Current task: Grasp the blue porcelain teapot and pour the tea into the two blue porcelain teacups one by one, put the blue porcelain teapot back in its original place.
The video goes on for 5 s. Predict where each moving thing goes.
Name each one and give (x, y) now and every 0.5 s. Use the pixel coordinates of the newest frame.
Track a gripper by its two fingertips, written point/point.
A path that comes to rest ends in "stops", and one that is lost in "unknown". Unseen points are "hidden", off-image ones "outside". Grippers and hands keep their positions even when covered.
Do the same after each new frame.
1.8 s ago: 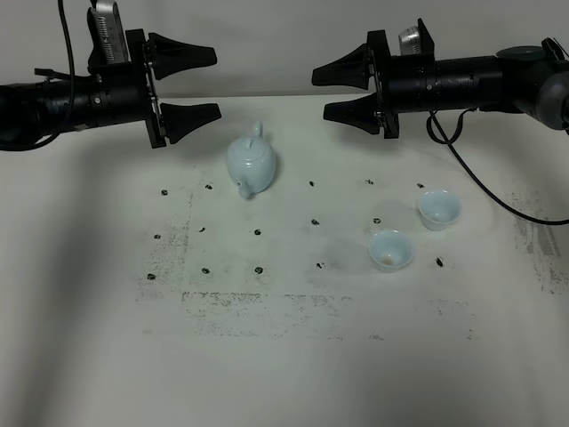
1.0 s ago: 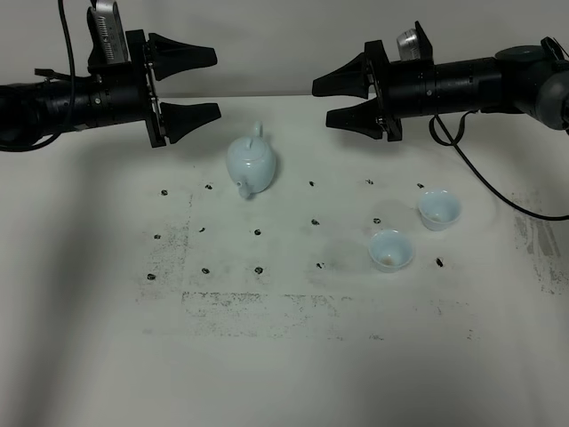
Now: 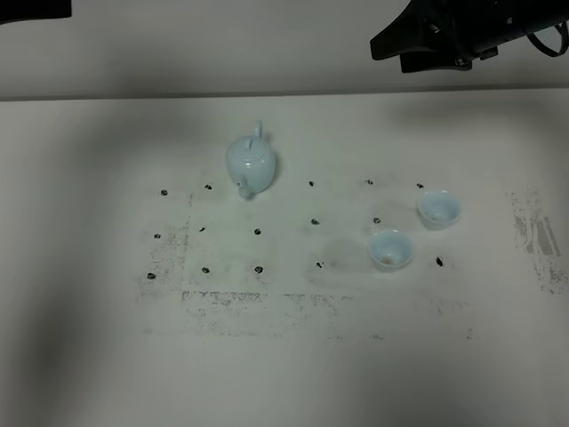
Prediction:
left gripper: (68, 0)/(71, 8) (67, 30)/(70, 37) (66, 60)/(69, 66) (65, 83)/(69, 88) (68, 79)/(71, 84) (68, 79)/(71, 84) (68, 79)/(71, 84) (74, 73)/(77, 78) (78, 69)/(81, 75) stops

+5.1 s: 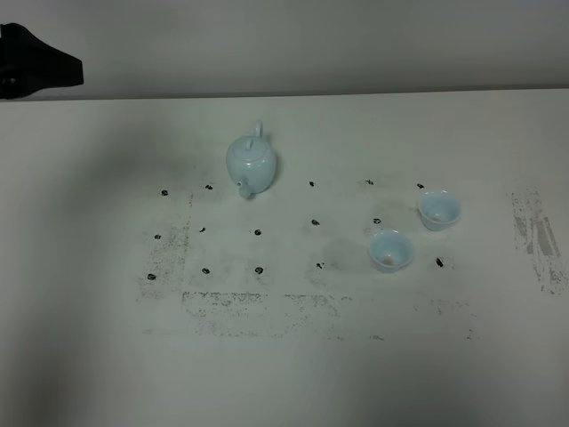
left gripper: (80, 68)/(84, 74) (243, 43)/(248, 52) (277, 58)/(285, 67) (280, 86)/(292, 95) (291, 123)/(305, 135) (291, 142)/(304, 155) (283, 140)/(296, 153) (276, 135)/(286, 148) (271, 131)/(276, 145) (258, 130)/(267, 145) (242, 124)/(251, 138)

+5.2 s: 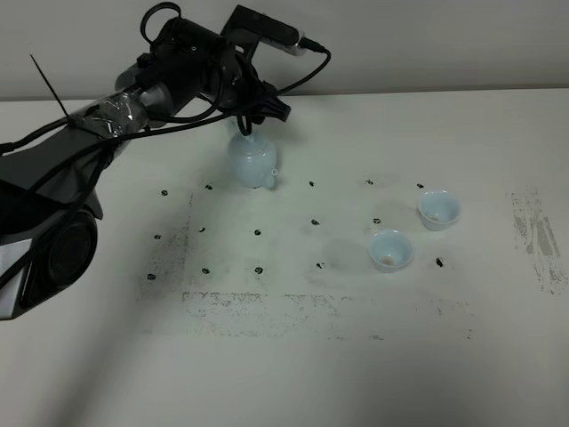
left gripper: (237, 121)/(245, 134) (219, 122)/(226, 136) (215, 132)/(221, 144) (209, 143)/(215, 154) (203, 153)/(208, 166) (183, 136)/(193, 151) (228, 148)/(265, 164) (202, 188)/(237, 207) (182, 206)/(212, 227) (168, 193)/(200, 210) (175, 187)/(207, 203)

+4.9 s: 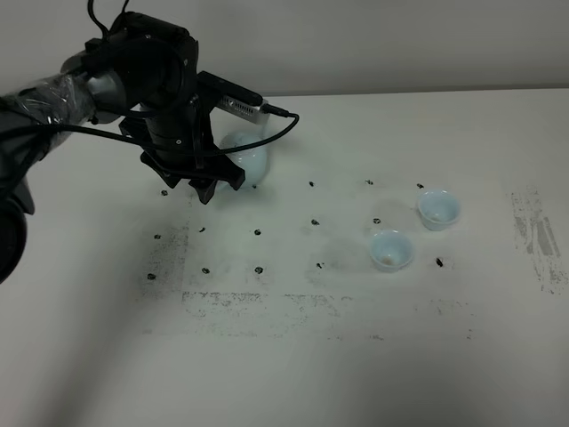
left gripper: (172, 187)/(204, 203) (190, 187)/(220, 202) (194, 182)/(223, 198) (199, 177)/(227, 193) (203, 174)/(229, 190) (204, 175)/(227, 190) (204, 175)/(226, 190) (205, 176)/(224, 190) (208, 179)/(222, 188) (214, 181)/(219, 186) (214, 178)/(218, 183)

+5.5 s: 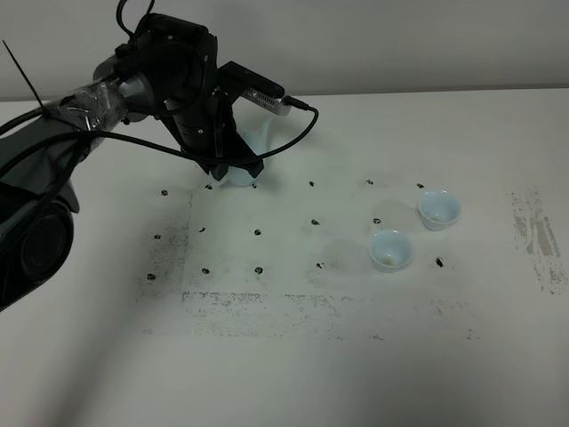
blue porcelain teapot: (243, 157) (254, 144) (275, 117) (323, 115) (362, 118) (376, 134) (389, 150) (401, 155) (405, 155) (404, 153) (404, 150)
left gripper: (213, 175)/(218, 181) (226, 162)/(231, 167) (246, 118)/(251, 124) (289, 112)/(292, 118) (325, 109)/(327, 116) (340, 121)/(341, 127) (355, 132)/(355, 138) (370, 133)/(369, 139) (377, 129)/(375, 136) (378, 125)/(377, 131) (380, 120)/(378, 126)

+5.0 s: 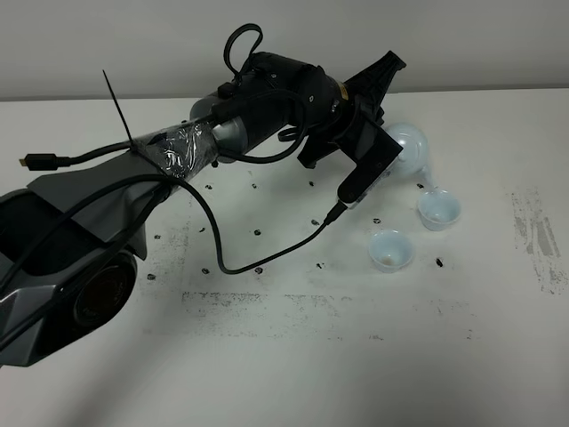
blue porcelain teapot: (404, 150) (407, 144) (408, 143) (407, 140) (407, 138) (408, 137) stops
left gripper: (380, 120)/(378, 126) (385, 113)/(383, 120) (386, 111)/(384, 118) (386, 109)/(384, 115) (386, 107)/(384, 113) (388, 106)/(386, 112) (390, 106)/(388, 112) stops

